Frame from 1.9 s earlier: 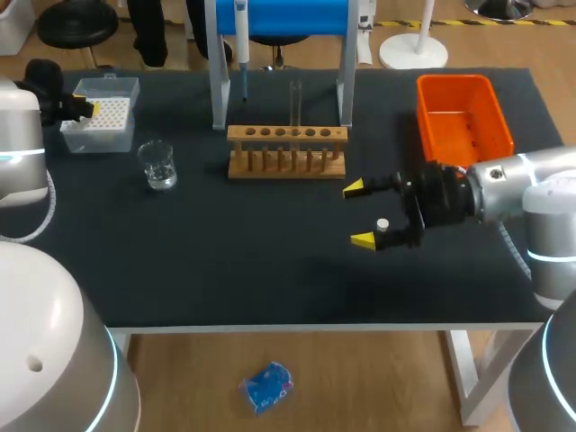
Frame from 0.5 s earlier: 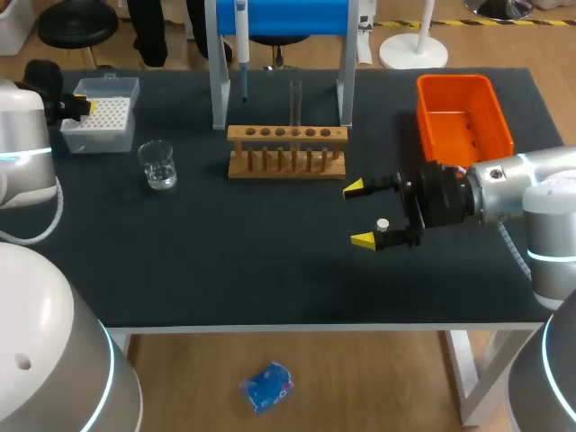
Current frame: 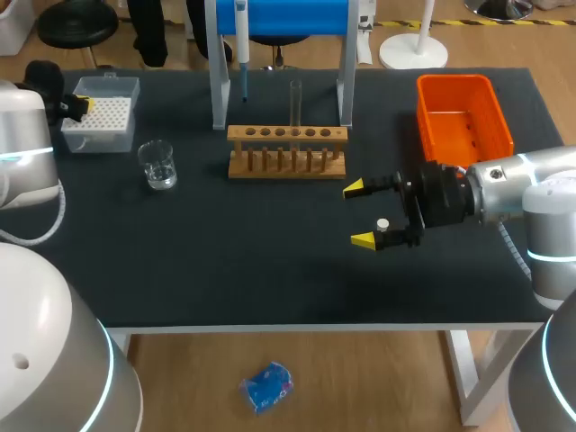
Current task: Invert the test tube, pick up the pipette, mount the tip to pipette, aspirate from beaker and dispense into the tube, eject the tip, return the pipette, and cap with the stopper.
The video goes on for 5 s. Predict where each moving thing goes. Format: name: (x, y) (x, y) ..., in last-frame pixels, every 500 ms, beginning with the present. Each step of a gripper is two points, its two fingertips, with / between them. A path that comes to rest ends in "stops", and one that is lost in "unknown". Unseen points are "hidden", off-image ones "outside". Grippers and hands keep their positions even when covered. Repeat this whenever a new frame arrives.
translucent blue pipette tip: hidden hidden hidden hidden (84, 97) (93, 88) (137, 98) (184, 117) (221, 142) (237, 151) (263, 161)
robot's left gripper: (89, 101)/(92, 102) (89, 102)/(91, 103) (87, 98)/(90, 99) (84, 92)/(87, 93) (82, 82)/(85, 84) (85, 68)/(87, 70) (127, 65)/(129, 67) (183, 101)/(184, 103) (232, 127)/(233, 130) (235, 131)/(237, 133) (266, 141)/(267, 144)
robot's right gripper: (348, 239)/(340, 198) (348, 239)/(340, 198) (348, 239)/(340, 198) (348, 239)/(340, 198) (348, 239)/(340, 198) (348, 239)/(340, 198) (348, 239)/(340, 198) (348, 239)/(340, 198) (348, 239)/(340, 198) (348, 239)/(340, 198) (341, 223)/(333, 186)

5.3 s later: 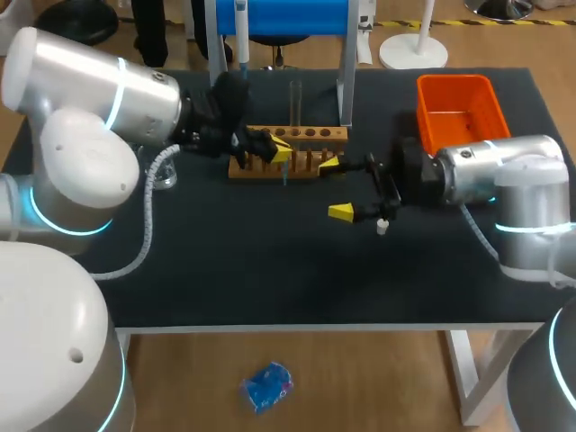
translucent blue pipette tip: (285, 167) (293, 168) (300, 170) (303, 171) (304, 174) (304, 175) (304, 175) (307, 178) (322, 191) (339, 196) (356, 201)
robot's left gripper: (288, 149)/(289, 152) (299, 152)/(301, 155) (306, 154)/(307, 157) (308, 157)/(309, 160) (308, 160)/(309, 163) (308, 161)/(310, 163) (307, 161)/(309, 164) (300, 140)/(309, 154) (287, 129)/(307, 161) (287, 129)/(307, 161) (282, 124)/(304, 154)
robot's right gripper: (326, 211)/(316, 174) (321, 206)/(311, 170) (306, 200)/(296, 164) (295, 191)/(287, 165) (292, 184)/(287, 169) (292, 184)/(288, 173) (290, 180)/(289, 177) (290, 181)/(289, 179) (311, 196)/(310, 194) (343, 205)/(342, 203) (353, 207)/(352, 204)

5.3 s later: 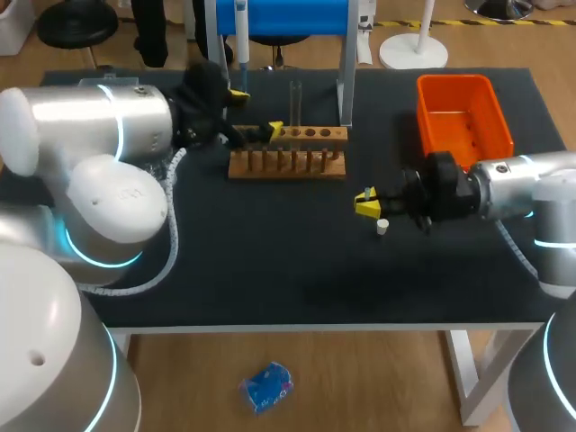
robot's left gripper: (249, 98)/(279, 123) (228, 67)/(264, 82) (238, 57)/(275, 69) (224, 47)/(263, 58) (223, 36)/(263, 44) (227, 26)/(266, 34) (227, 23)/(265, 29) (228, 22)/(257, 26) (235, 25)/(252, 26) (238, 25)/(249, 26) (236, 17)/(248, 18)

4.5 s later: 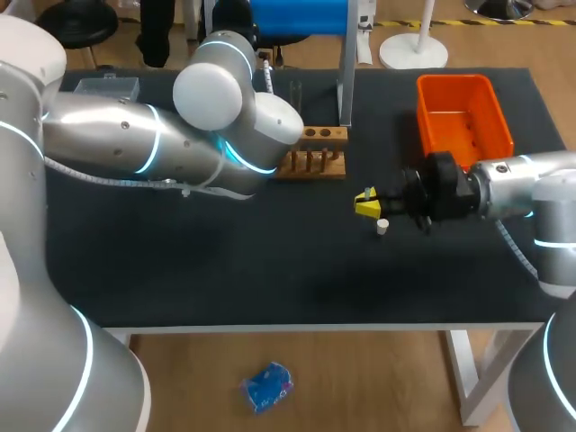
white and blue pipette: hidden hidden hidden (250, 34) (261, 47) (274, 66) (306, 79) (309, 81) (317, 86) (331, 91) (331, 87)
robot's left gripper: (238, 25)/(249, 26) (236, 17)/(248, 18) (242, 13)/(253, 14) (241, 19)/(252, 22) (262, 33)/(272, 38) (277, 55)/(285, 63) (313, 62)/(318, 73) (317, 64)/(321, 75) (325, 70)/(328, 80) (341, 76)/(343, 86) (341, 72)/(343, 83)

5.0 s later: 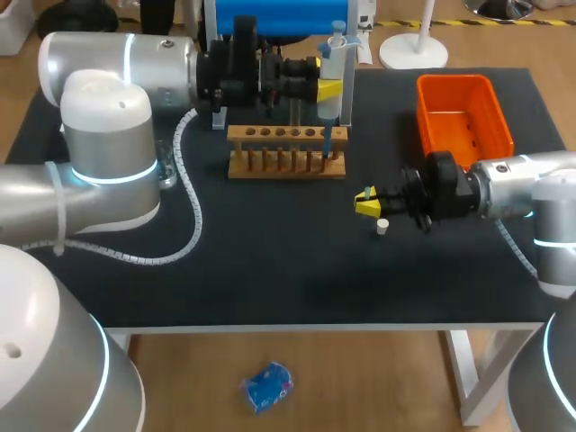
translucent blue pipette tip: (366, 203) (341, 193) (328, 188) (327, 183) (326, 178) (325, 174) stops
robot's right gripper: (353, 207)/(352, 204) (329, 196)/(328, 193) (315, 190)/(314, 187) (312, 183)/(312, 181) (311, 179)/(310, 177) (311, 173)/(310, 171) stops

